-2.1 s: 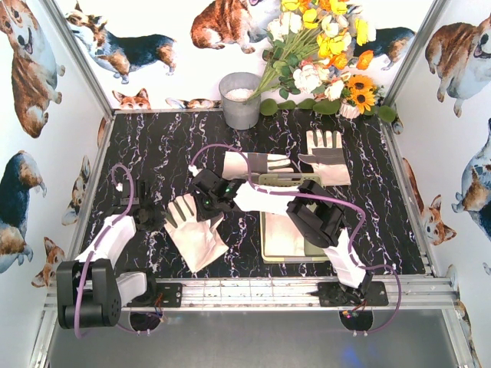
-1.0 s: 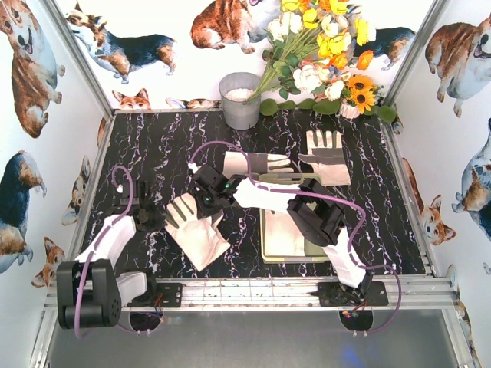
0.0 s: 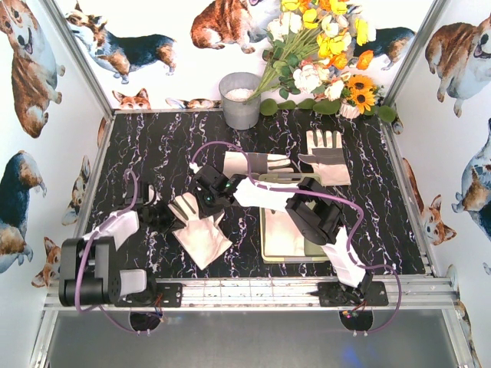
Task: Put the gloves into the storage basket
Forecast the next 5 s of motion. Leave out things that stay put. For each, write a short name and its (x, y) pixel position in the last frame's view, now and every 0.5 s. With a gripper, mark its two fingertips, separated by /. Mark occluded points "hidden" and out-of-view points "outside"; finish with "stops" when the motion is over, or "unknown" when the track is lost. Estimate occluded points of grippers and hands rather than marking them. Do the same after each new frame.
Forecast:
cream work glove: (199, 230) (199, 228) (196, 228) (195, 229) (194, 230) (195, 230) (197, 231) (223, 217) (258, 206) (278, 212) (283, 213)
robot's left gripper: (185, 225)/(185, 225) (185, 223)/(185, 223) (178, 217)/(183, 214) (167, 229)/(177, 221) (174, 234)/(178, 230) (177, 233)/(179, 231) (176, 232)/(181, 228) (174, 221)/(187, 209) (199, 196)/(213, 187) (244, 192)/(258, 186) (255, 199)/(269, 195)
robot's right gripper: (201, 216)/(201, 216) (213, 201)/(227, 198) (210, 208)/(227, 205) (207, 210)/(222, 209) (204, 212)/(217, 212) (196, 218)/(207, 217) (202, 223)/(203, 223) (225, 206)/(226, 206) (263, 193)/(263, 193) (287, 199)/(288, 199) (294, 205)/(294, 205)

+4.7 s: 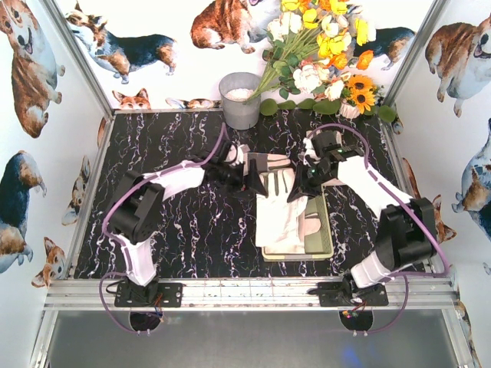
cream work glove: (280, 212) (285, 214) (282, 213) (279, 212) (278, 212) (278, 212) (278, 213) (277, 215) (284, 218) (294, 220) (294, 220)
cream work glove: (288, 221) (288, 219) (284, 218) (281, 217) (280, 217) (279, 217) (279, 217) (278, 217) (287, 220) (295, 222) (295, 222)
pale green storage basket: (295, 216) (295, 215) (291, 214) (287, 213) (286, 213) (285, 214) (285, 214) (285, 214) (293, 216) (302, 219) (302, 219)
robot's left gripper: (253, 199)/(266, 194) (257, 197)/(270, 192) (260, 199)/(272, 195) (259, 199)/(270, 196) (254, 202)/(266, 199) (255, 204)/(266, 202) (257, 206)/(267, 203) (252, 206)/(265, 204) (262, 206)/(273, 203) (259, 210)/(275, 212) (241, 173)/(259, 176)
robot's right gripper: (289, 200)/(290, 201) (295, 205)/(296, 205) (290, 204)/(291, 204) (288, 206)/(289, 206) (288, 204)/(289, 204) (288, 205)/(289, 205) (287, 207)/(293, 210) (294, 197)/(309, 201) (294, 217)/(299, 219) (308, 220)/(315, 223) (311, 193)/(323, 198)

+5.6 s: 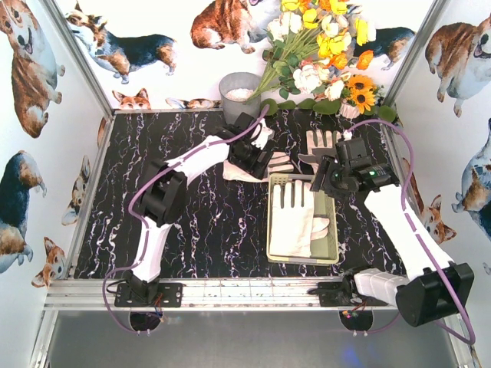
cream glove with grey band: (256, 166) (251, 167) (205, 179) (208, 203) (213, 209) stops
robot's left gripper: (248, 169)/(262, 177) (257, 172)/(258, 172) (208, 171)/(208, 171) (217, 186)/(228, 184) (189, 194)/(204, 188) (189, 207)/(201, 202) (195, 204)/(202, 202) (194, 198)/(205, 194) (182, 177)/(197, 173) (174, 172)/(190, 166) (171, 168)/(187, 161)
robot's right gripper: (312, 188)/(327, 193) (314, 186)/(330, 192) (298, 176)/(312, 181) (251, 175)/(265, 180) (230, 192)/(247, 195) (229, 199)/(242, 201) (237, 201)/(241, 201) (234, 201)/(245, 203) (248, 165)/(265, 166) (326, 168)/(346, 177) (340, 174)/(357, 184)

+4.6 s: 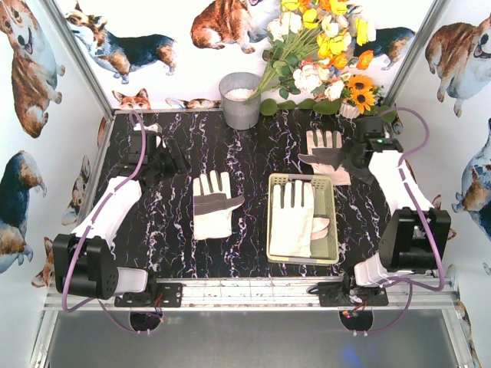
cream work glove: (294, 220) (294, 220) (294, 220) (294, 221) (292, 224) (289, 230) stops
cream work glove: (295, 222) (295, 222) (295, 222) (295, 223) (294, 227) (292, 233) stops
pale green storage basket: (302, 219) (302, 219) (302, 219) (302, 219) (300, 224) (296, 233) stops
cream glove with grey band: (326, 158) (326, 158) (326, 158) (329, 161) (344, 174) (351, 189) (327, 182) (291, 176) (271, 170) (249, 163) (230, 155)
robot's left gripper: (173, 172)/(189, 166) (170, 171)/(187, 163) (170, 171)/(186, 163) (171, 173)/(188, 164) (178, 173)/(194, 166) (197, 162)/(210, 153) (221, 152)/(235, 149) (255, 162)/(269, 170) (247, 172)/(257, 179) (241, 168)/(241, 168) (210, 139)/(210, 139)
robot's right gripper: (336, 169)/(355, 179) (342, 176)/(357, 185) (341, 174)/(352, 181) (345, 182)/(345, 182) (353, 196)/(353, 197) (355, 190)/(355, 191) (337, 167)/(338, 167) (288, 167)/(289, 168) (262, 155)/(263, 155) (247, 144)/(260, 153) (238, 129)/(254, 145)

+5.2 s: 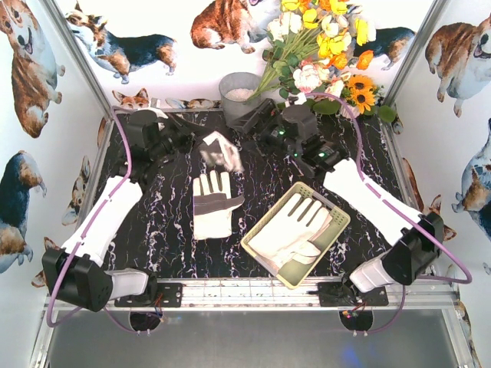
cream glove with grey band: (221, 151) (218, 134) (213, 130) (211, 128) (209, 127) (208, 127) (207, 129) (208, 134) (214, 153) (213, 177) (203, 198)
robot's left gripper: (212, 129)/(212, 129) (199, 116)/(199, 116) (194, 112)/(194, 112) (193, 112)/(193, 112) (192, 110)/(192, 110) (192, 110)/(192, 110) (190, 117)/(190, 117) (194, 124)/(194, 124) (181, 150)/(187, 132) (158, 169)/(171, 151) (161, 186)/(177, 171)
robot's right gripper: (228, 124)/(241, 143) (223, 121)/(230, 146) (217, 123)/(220, 151) (215, 111)/(215, 139) (211, 110)/(211, 139) (210, 111)/(210, 140) (213, 114)/(212, 134) (212, 124)/(212, 125) (229, 137)/(229, 137) (217, 159)/(218, 159) (198, 190)/(198, 190)

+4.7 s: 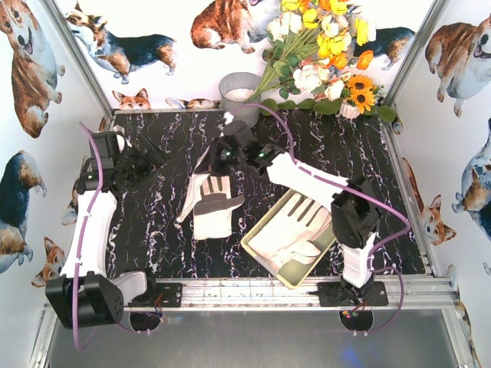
cream glove with grey band: (196, 186) (209, 208) (211, 209) (212, 209) (212, 209) (212, 206) stops
robot's left gripper: (156, 174)/(172, 158) (164, 187)/(179, 174) (192, 205)/(198, 201) (197, 205)/(200, 204) (201, 204)/(202, 203) (198, 192)/(198, 192) (195, 192)/(195, 192) (196, 193)/(196, 193) (197, 195)/(197, 195) (196, 194)/(196, 194) (190, 183)/(197, 180)
robot's right gripper: (196, 171)/(196, 171) (207, 202)/(207, 202) (222, 210)/(223, 210) (224, 209)/(225, 209) (224, 208)/(225, 208) (223, 200)/(223, 201) (222, 199)/(222, 199) (224, 200)/(224, 200) (225, 202)/(227, 202) (230, 196)/(247, 197) (233, 197)/(252, 202)

